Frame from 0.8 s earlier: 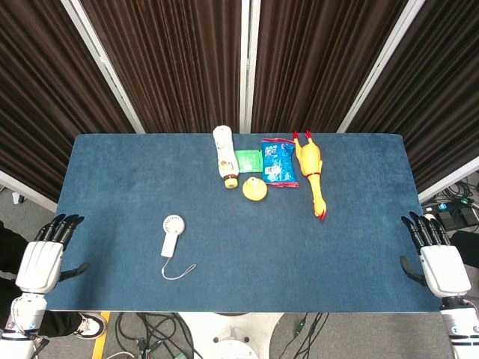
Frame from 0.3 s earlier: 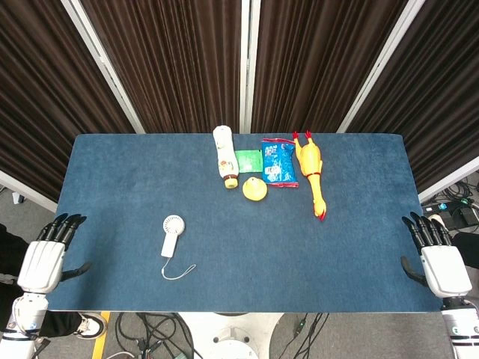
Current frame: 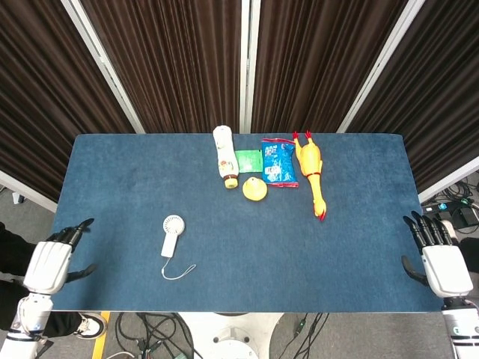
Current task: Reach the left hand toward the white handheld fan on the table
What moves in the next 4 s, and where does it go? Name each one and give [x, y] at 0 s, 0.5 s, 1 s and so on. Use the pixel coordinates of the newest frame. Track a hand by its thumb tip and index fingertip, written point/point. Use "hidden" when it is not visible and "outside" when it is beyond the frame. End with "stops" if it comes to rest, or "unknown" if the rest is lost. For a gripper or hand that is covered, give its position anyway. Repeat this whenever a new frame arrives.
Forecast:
left hand: [94, 266]/[93, 220] [122, 269]/[131, 235] [147, 267]/[159, 240] [155, 266]/[168, 239] [156, 264]/[170, 237] [156, 262]/[169, 236] [156, 263]/[169, 236] [154, 263]/[167, 236] [155, 258]/[167, 231]

